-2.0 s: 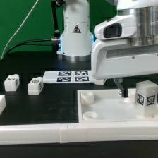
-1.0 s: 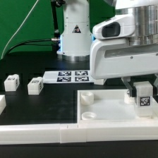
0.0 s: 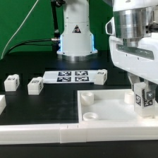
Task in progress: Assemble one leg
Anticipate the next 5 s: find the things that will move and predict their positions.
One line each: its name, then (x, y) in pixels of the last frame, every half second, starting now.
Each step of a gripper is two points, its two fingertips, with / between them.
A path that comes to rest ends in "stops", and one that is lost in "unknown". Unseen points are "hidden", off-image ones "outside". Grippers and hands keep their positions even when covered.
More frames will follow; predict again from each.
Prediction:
gripper: (139, 93)/(147, 97) (134, 92)/outside (134, 96)/outside (136, 97)/outside (138, 96)/(153, 95) (140, 95)/(152, 98) (147, 94)/(155, 99) (140, 93)/outside (131, 99)/outside (132, 101)/outside (140, 100)/(153, 97)

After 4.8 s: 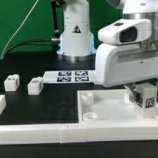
white table leg with tags: (146, 101) (145, 101) (145, 101) (145, 101) (146, 101) (146, 101) (146, 101) (145, 101) (145, 100) (137, 100) (130, 100)
white square tabletop: (118, 109) (118, 109) (118, 109) (118, 109) (118, 109) (118, 109) (118, 109) (118, 109) (118, 109) (110, 108) (105, 106)
gripper: (135, 101)/(157, 96) (138, 99)/(153, 98) (138, 98)/(151, 100) (141, 96)/(151, 101) (134, 96)/outside (131, 99)/outside (131, 101)/outside (139, 100)/(152, 98) (138, 98)/(153, 98) (127, 97)/(141, 100) (119, 96)/(142, 102)

